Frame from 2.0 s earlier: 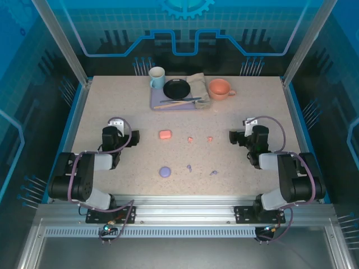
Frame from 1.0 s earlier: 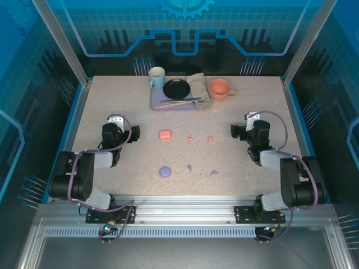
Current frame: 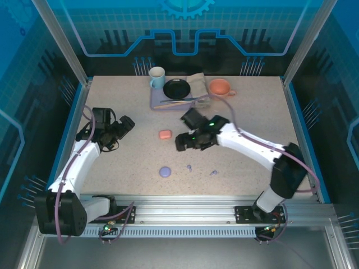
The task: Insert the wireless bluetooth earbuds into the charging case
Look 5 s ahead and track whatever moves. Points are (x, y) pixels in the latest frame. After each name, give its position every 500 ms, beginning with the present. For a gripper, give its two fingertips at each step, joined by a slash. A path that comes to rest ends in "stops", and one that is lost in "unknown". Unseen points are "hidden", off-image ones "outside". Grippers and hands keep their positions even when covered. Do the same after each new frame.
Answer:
round purple charging case: (165, 172) (165, 172) (165, 172) (165, 172) (166, 171) (166, 171) (166, 171) (166, 171) (166, 171) (170, 163) (174, 155)
robot's right gripper: (181, 146)/(198, 143) (161, 169)/(178, 163) (160, 175)/(176, 169) (163, 176)/(179, 170) (163, 172)/(180, 167) (160, 169)/(177, 175) (159, 165)/(174, 174) (161, 166)/(175, 175) (163, 168)/(173, 175) (164, 169)/(174, 175) (166, 168)/(174, 172)

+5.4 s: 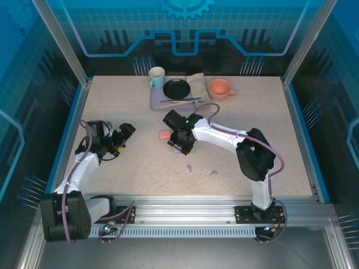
round purple charging case: (177, 148) (173, 137) (170, 128) (167, 127) (168, 127) (165, 131) (153, 147) (146, 163) (158, 172) (165, 177) (167, 177)
robot's left gripper: (125, 145)/(134, 130) (150, 141)/(157, 135) (157, 142)/(163, 138) (161, 133)/(166, 130) (164, 130)/(169, 127) (164, 130)/(169, 127) (163, 130)/(167, 127) (143, 127)/(154, 119) (125, 134)/(137, 121) (122, 134)/(135, 121) (122, 134)/(135, 121)
robot's right gripper: (174, 146)/(182, 151) (173, 130)/(180, 136) (167, 124)/(174, 130) (164, 124)/(170, 131) (162, 124)/(168, 130) (162, 124)/(168, 130) (162, 123)/(167, 129) (173, 127)/(182, 135) (160, 154)/(176, 156) (160, 177)/(177, 174) (163, 180)/(179, 176)

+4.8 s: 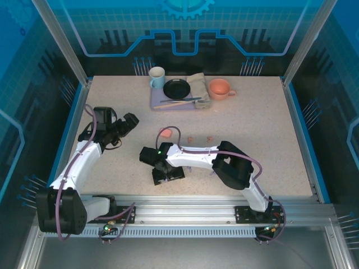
round purple charging case: (165, 177) (168, 176) (172, 174) (173, 174) (171, 174) (171, 173) (171, 173) (171, 173) (171, 173) (171, 172) (178, 138)
robot's right gripper: (162, 182)/(178, 178) (164, 176)/(180, 172) (165, 167)/(181, 165) (165, 174)/(181, 171) (154, 185)/(169, 181) (166, 167)/(182, 160) (164, 174)/(178, 165) (165, 179)/(177, 169) (166, 180)/(176, 171) (167, 176)/(175, 170) (171, 139)/(181, 140)

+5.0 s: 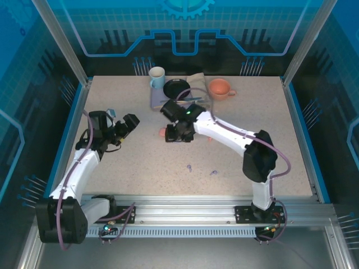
round purple charging case: (178, 138) (174, 124) (171, 115) (170, 115) (170, 115) (169, 115) (169, 115) (169, 114) (169, 114) (172, 116) (173, 119)
robot's left gripper: (126, 133)/(137, 121) (149, 135)/(158, 128) (157, 127)/(164, 123) (164, 120)/(170, 117) (167, 117)/(171, 115) (168, 117)/(171, 115) (169, 115)/(171, 114) (169, 115)/(171, 114) (169, 116)/(171, 115) (173, 118)/(174, 118) (173, 122)/(175, 121)
robot's right gripper: (171, 140)/(180, 140) (172, 115)/(180, 121) (167, 111)/(173, 119) (166, 110)/(172, 118) (165, 110)/(171, 118) (165, 111)/(170, 119) (165, 111)/(170, 118) (164, 109)/(171, 119) (175, 99)/(186, 114) (183, 112)/(195, 114) (178, 118)/(188, 118)

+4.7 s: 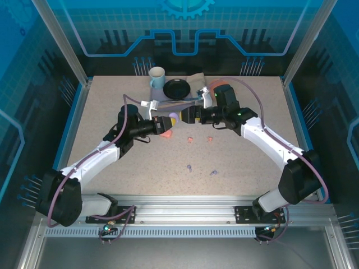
robot's right gripper: (180, 116)/(191, 116) (177, 120)/(187, 120) (184, 117)/(194, 119) (185, 123)/(191, 123) (180, 126)/(186, 126) (181, 123)/(186, 123) (180, 119)/(184, 119) (179, 121)/(182, 121) (178, 119)/(180, 119) (179, 120)/(179, 120) (181, 117)/(181, 117)

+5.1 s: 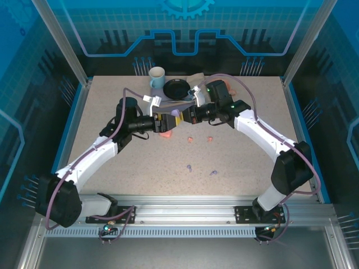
round purple charging case: (176, 115) (178, 115) (179, 118) (178, 122) (177, 124) (177, 123) (177, 123) (177, 122) (177, 121) (176, 122) (172, 126)
robot's left gripper: (172, 119)/(179, 120) (169, 117)/(176, 120) (172, 121)/(178, 122) (173, 125)/(178, 125) (175, 125)/(178, 125) (176, 126)/(178, 126) (177, 126)/(179, 126) (178, 127)/(179, 126) (179, 126)/(180, 126) (176, 127)/(178, 128) (174, 131)/(176, 134)
robot's right gripper: (181, 117)/(181, 117) (185, 114)/(185, 114) (183, 119)/(183, 119) (183, 119)/(183, 119) (183, 121)/(183, 121) (183, 120)/(183, 120) (183, 120)/(183, 120) (183, 119)/(183, 119) (183, 119)/(183, 118) (196, 102)/(206, 97) (205, 119)/(217, 119)

